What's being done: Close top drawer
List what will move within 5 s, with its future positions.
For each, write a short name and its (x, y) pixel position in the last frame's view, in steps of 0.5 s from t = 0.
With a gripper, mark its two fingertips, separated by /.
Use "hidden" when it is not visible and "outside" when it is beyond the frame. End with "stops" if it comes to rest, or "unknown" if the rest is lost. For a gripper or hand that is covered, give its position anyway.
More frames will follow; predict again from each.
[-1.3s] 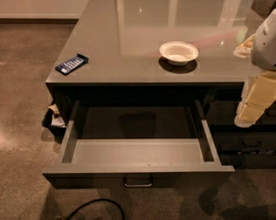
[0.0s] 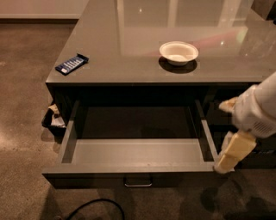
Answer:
gray drawer with metal handle: (138, 144) (138, 144) (138, 144) (138, 144) (138, 142) (138, 136) (138, 132) (138, 127) (138, 121) (138, 117) (138, 116)
robot gripper: (220, 106)/(220, 170) (214, 133)/(214, 175) (208, 160)/(208, 180) (203, 178)/(202, 183) (199, 175)/(198, 181) (195, 165)/(194, 170) (191, 155)/(190, 160) (190, 144)/(189, 172) (189, 133)/(186, 173) (187, 127)/(183, 169) (184, 129)/(180, 162)

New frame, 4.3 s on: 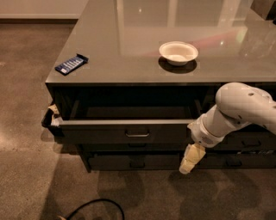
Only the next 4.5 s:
gray drawer with metal handle: (138, 117) (138, 117) (138, 116) (138, 116) (138, 116) (137, 116) (137, 113) (137, 111) (137, 109) (137, 107)
robot gripper: (188, 126)/(183, 171) (185, 128)/(181, 164) (179, 131)/(177, 150) (180, 135)/(178, 143) (177, 132)/(176, 136) (173, 127)/(172, 131) (170, 123)/(169, 127) (167, 118)/(165, 127) (168, 111)/(165, 135) (170, 106)/(167, 142)

